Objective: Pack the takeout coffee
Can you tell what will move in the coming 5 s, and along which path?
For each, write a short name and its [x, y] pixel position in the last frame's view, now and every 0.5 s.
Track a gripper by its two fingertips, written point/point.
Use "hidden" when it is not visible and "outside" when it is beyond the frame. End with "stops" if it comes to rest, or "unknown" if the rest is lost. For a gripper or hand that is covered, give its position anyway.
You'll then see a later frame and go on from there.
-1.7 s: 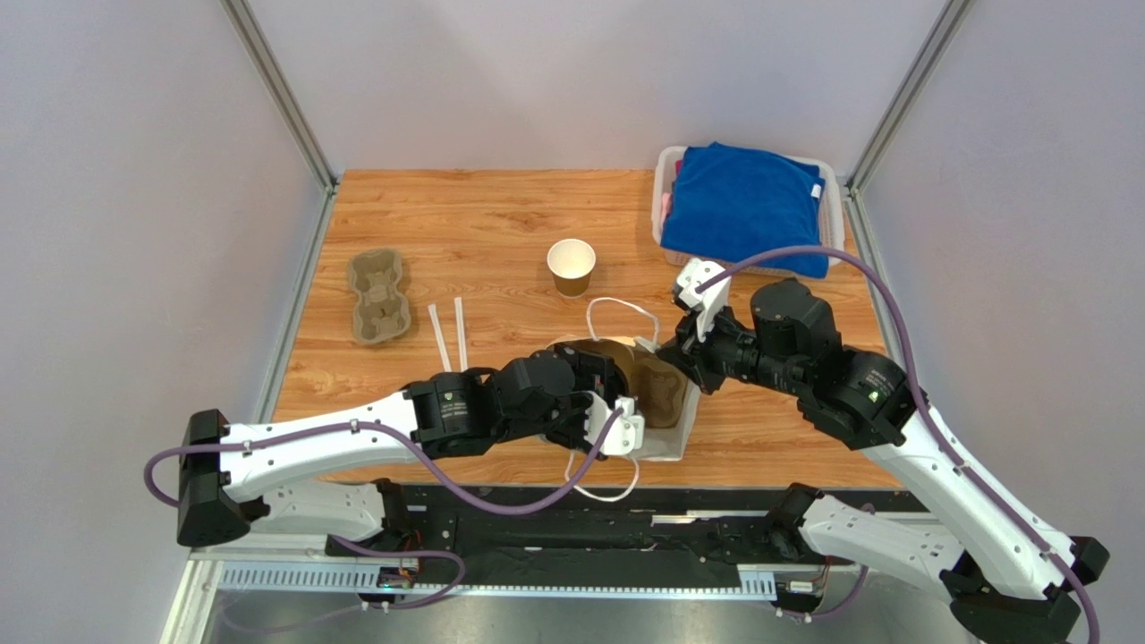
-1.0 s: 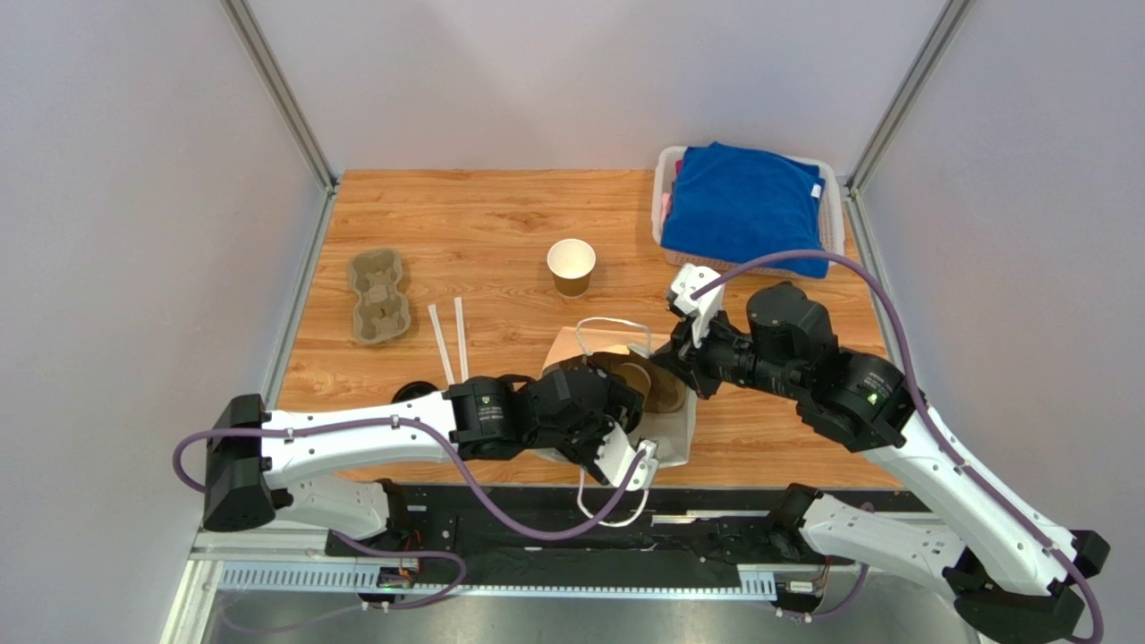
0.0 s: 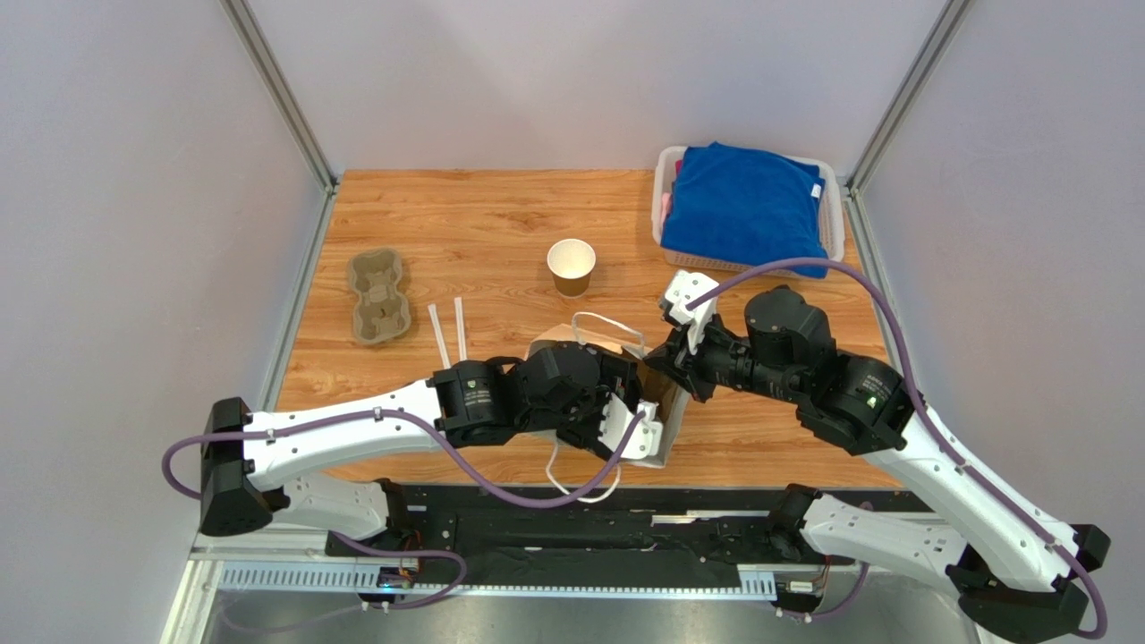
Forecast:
brown paper bag: [608, 395] [610, 403] [612, 408] [612, 407] [612, 406] [612, 406] [608, 406] [610, 400] [617, 382] [621, 364] [621, 357]
brown coffee cup with black lid: [621, 377] [630, 383] [636, 388] [642, 390] [648, 395] [647, 397] hidden hidden hidden hidden hidden
robot's left gripper: [618, 364]/[608, 416] [620, 372]/[619, 425] [629, 383]/[624, 434] [632, 382]/[626, 433] [647, 383]/[638, 433] [641, 385]/[633, 435] [631, 385]/[624, 434] [633, 385]/[626, 434] [635, 379]/[629, 427] [637, 372]/[630, 418] [635, 368]/[629, 413]
robot's right gripper: [646, 360]/[646, 360] [645, 361]/[645, 361] [645, 368]/[645, 368] [645, 370]/[645, 370] [643, 372]/[643, 372] [643, 373]/[643, 373] [641, 373]/[641, 373] [639, 367]/[639, 367] [638, 337]/[641, 332] [641, 318]/[651, 308] [644, 309]/[652, 301]

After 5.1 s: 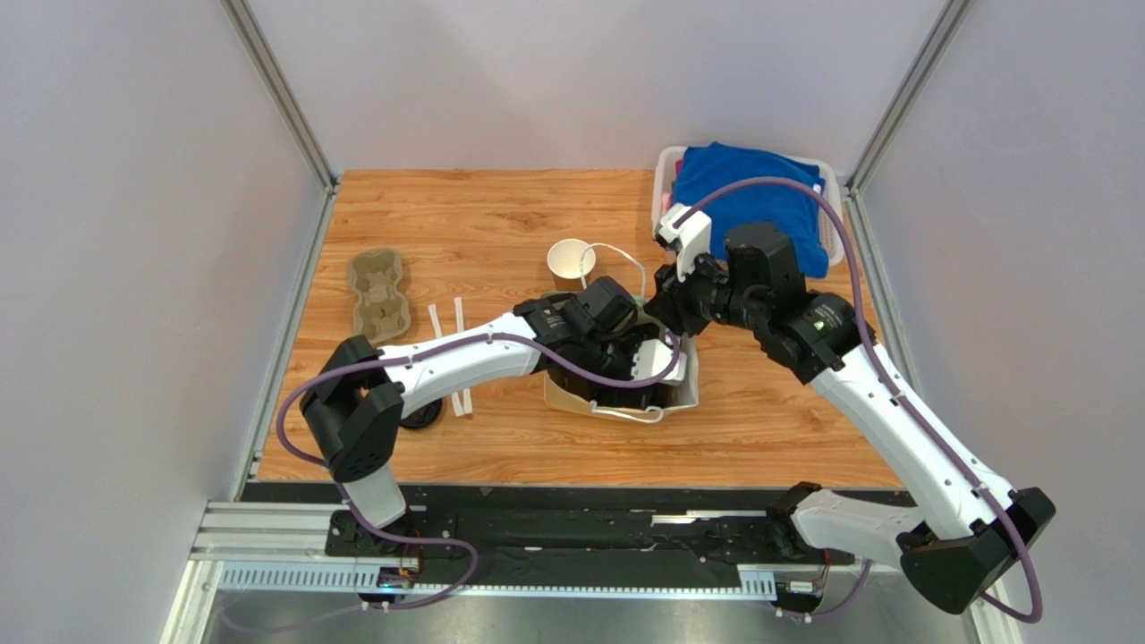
brown paper bag: [621, 356] [615, 358] [608, 374] [608, 380] [608, 380] [608, 378] [605, 374] [608, 364] [608, 360] [614, 347] [617, 320]
robot's left gripper: [635, 368]/[629, 413] [629, 366]/[624, 412] [626, 371]/[620, 422] [629, 372]/[621, 425] [629, 369]/[622, 422] [630, 370]/[622, 423] [628, 372]/[620, 425] [630, 359]/[624, 413] [632, 337]/[630, 392] [622, 299]/[629, 354] [611, 260]/[630, 312]
robot's right gripper: [645, 309]/[652, 302] [642, 311]/[642, 311] [643, 326]/[643, 326] [644, 333]/[644, 333] [644, 333]/[644, 333] [644, 333]/[644, 333] [639, 327]/[639, 327] [642, 315]/[642, 315] [652, 297]/[652, 297] [657, 284]/[657, 284] [665, 256]/[665, 256]

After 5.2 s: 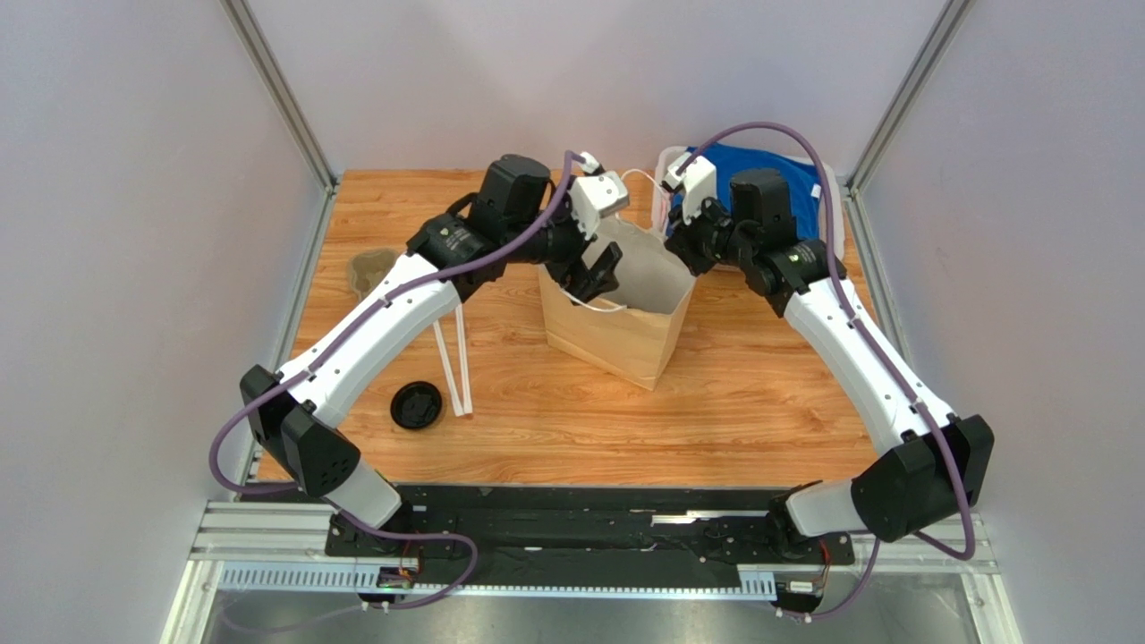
brown paper bag: [617, 302] [617, 285] stops
white wrapped straw: [463, 356] [463, 356] [463, 356] [463, 356] [463, 356] [464, 351] [471, 259] [520, 175] [602, 159] [615, 202] [615, 230]
robot's left gripper: [593, 240]/[619, 285] [533, 211]/[573, 232] [444, 309]/[482, 300] [450, 347]/[465, 343] [455, 342]/[468, 339] [463, 339]/[466, 338] [477, 282]/[477, 282] [494, 99]/[494, 99] [612, 138]/[612, 138] [623, 201]/[623, 201] [615, 233]/[615, 233]
robot's right gripper: [668, 244]/[668, 244] [665, 232]/[665, 232] [652, 219]/[675, 199] [657, 196]/[703, 158] [696, 213]/[752, 175] [703, 231]/[760, 198] [703, 228]/[760, 193] [705, 241]/[760, 204] [716, 256]/[773, 221] stops

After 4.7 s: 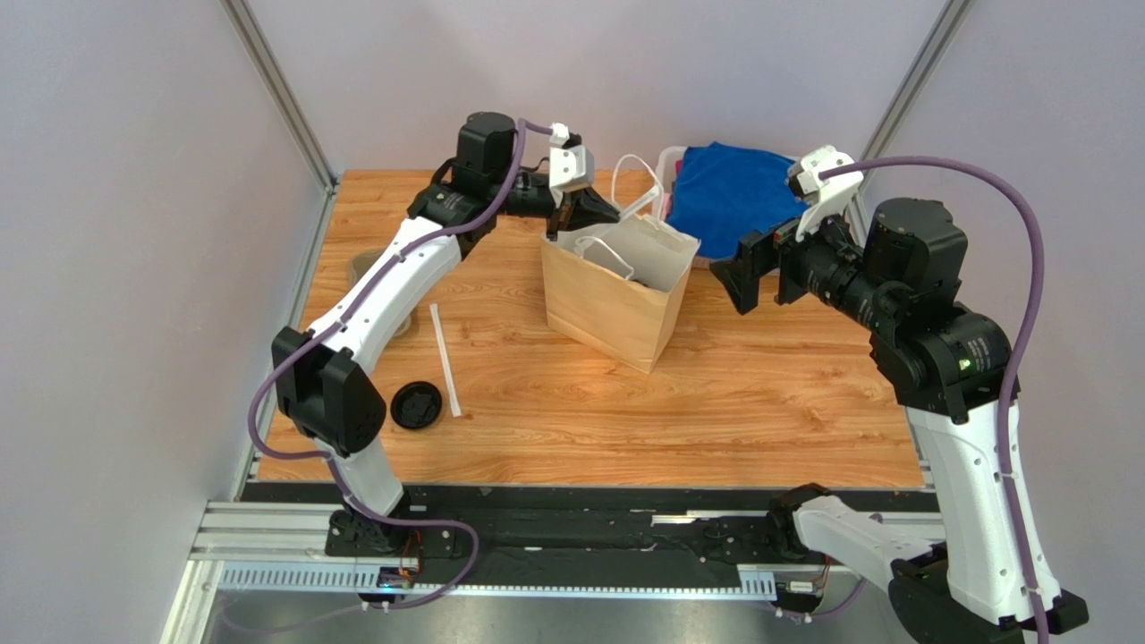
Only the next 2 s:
white wrapped straw: [617, 218] [612, 242] hidden hidden hidden
robot's left gripper: [620, 218]/[620, 218] [609, 245]/[609, 245] [602, 197]/[601, 222] [513, 123]/[539, 178] [449, 280]/[487, 311]
robot's right gripper: [715, 263]/[772, 230] [718, 261]/[776, 229] [717, 260]/[775, 228] [717, 261]/[776, 232] [727, 323]/[783, 303]

